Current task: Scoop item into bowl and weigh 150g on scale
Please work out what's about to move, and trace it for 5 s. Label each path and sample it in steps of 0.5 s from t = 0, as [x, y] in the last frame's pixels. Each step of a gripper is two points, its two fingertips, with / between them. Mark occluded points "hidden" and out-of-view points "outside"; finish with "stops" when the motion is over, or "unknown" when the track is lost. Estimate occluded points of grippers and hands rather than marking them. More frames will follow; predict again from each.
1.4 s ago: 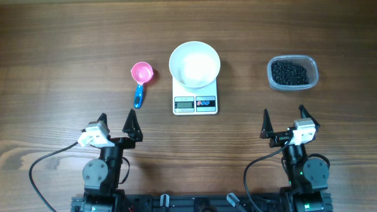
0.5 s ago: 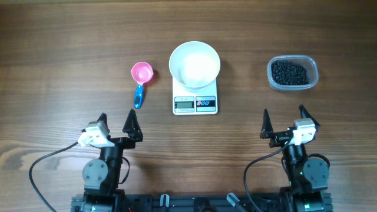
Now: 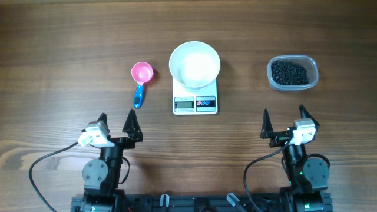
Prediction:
robot's left gripper: [104, 114]/[131, 111] [104, 114]/[131, 111] [104, 114]/[131, 111] [87, 110]/[117, 104] [69, 75]/[108, 64] [109, 80]/[136, 74] [130, 90]/[149, 89] [136, 87]/[148, 87] [138, 85]/[146, 85] [136, 85]/[148, 84] [140, 84]/[144, 84]

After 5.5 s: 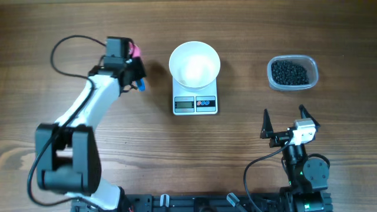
pink scoop with blue handle: [133, 61] [121, 44] [132, 38] [147, 32] [152, 31] [161, 34] [165, 37] [170, 41] [168, 30] [166, 19] [164, 8]
robot's left gripper: [133, 68]/[137, 66] [123, 47]/[124, 43] [140, 47]/[140, 44] [157, 37]/[157, 33] [159, 38]/[158, 34] [167, 42]/[167, 38] [168, 44]/[168, 40] [177, 47]/[177, 43] [180, 43]/[180, 43] [179, 24]/[179, 24] [176, 3]/[176, 3]
robot's right gripper: [266, 110]/[299, 106] [266, 110]/[299, 106] [261, 111]/[295, 103] [261, 60]/[297, 45] [216, 52]/[229, 51] [195, 49]/[206, 51] [176, 62]/[188, 61] [169, 62]/[182, 61] [173, 53]/[182, 55] [177, 40]/[186, 49] [175, 18]/[179, 25]

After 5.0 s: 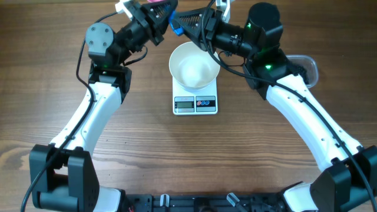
pink scoop with blue handle: [164, 8] [169, 4] [179, 2] [229, 14] hidden [300, 70] [300, 69] [304, 69] stops
robot's left gripper: [176, 3]/[176, 3] [180, 1]/[180, 1] [179, 11]/outside [171, 17]/[185, 11] [168, 34]/[185, 27] [167, 38]/[185, 32] [167, 40]/[185, 34] [167, 41]/[185, 35] [167, 42]/[185, 35] [167, 43]/[185, 36] [167, 46]/[185, 38]
robot's right gripper: [175, 18]/[179, 25] [175, 21]/[176, 25] [183, 24]/[183, 25] [237, 36]/[238, 37] [301, 72]/[303, 72] [287, 80]/[288, 80] [292, 74]/[293, 74] [301, 59]/[303, 59] [308, 56]/[321, 56] [299, 56]/[318, 56] [306, 59]/[312, 60]

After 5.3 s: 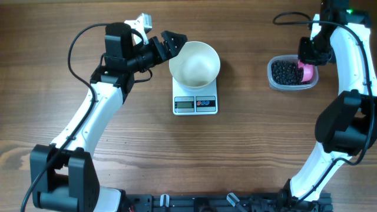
robot's left gripper: [167, 46]/[185, 38] [167, 46]/[185, 39] [167, 46]/[185, 39] [167, 46]/[185, 39] [167, 46]/[185, 39] [167, 46]/[185, 39] [166, 51]/[185, 44] [158, 46]/[188, 45] [152, 67]/[182, 66] stops
robot's right gripper: [305, 62]/[309, 62] [301, 49]/[315, 51] [306, 52]/[307, 53] [306, 68]/[312, 68] [303, 69]/[313, 71] [304, 69]/[311, 71] [305, 68]/[306, 68] [304, 67]/[311, 68] [294, 61]/[324, 65] [295, 64]/[316, 67] [296, 63]/[318, 67]

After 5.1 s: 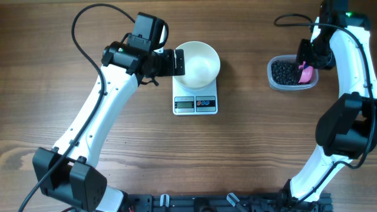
robot's left gripper: [153, 65]/[182, 64] [153, 65]/[182, 64] [153, 65]/[182, 64] [153, 65]/[182, 64] [153, 65]/[182, 64] [156, 63]/[179, 62] [192, 96]/[192, 96] [206, 122]/[211, 128] [196, 107]/[213, 128] [201, 108]/[215, 131] [200, 106]/[213, 129]
robot's right gripper: [300, 63]/[314, 66] [310, 59]/[311, 59] [307, 58]/[322, 62] [310, 61]/[314, 62] [298, 56]/[324, 64] [300, 41]/[328, 50] [303, 30]/[331, 39] stops

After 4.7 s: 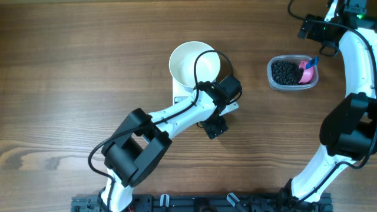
robot's left gripper: [201, 108]/[214, 131] [200, 105]/[213, 128] [200, 105]/[213, 127] [199, 104]/[213, 126] [201, 103]/[217, 126] [186, 110]/[210, 126] [99, 65]/[128, 56] [49, 73]/[77, 55] [59, 66]/[88, 53] [148, 83]/[170, 101] [158, 80]/[167, 106]

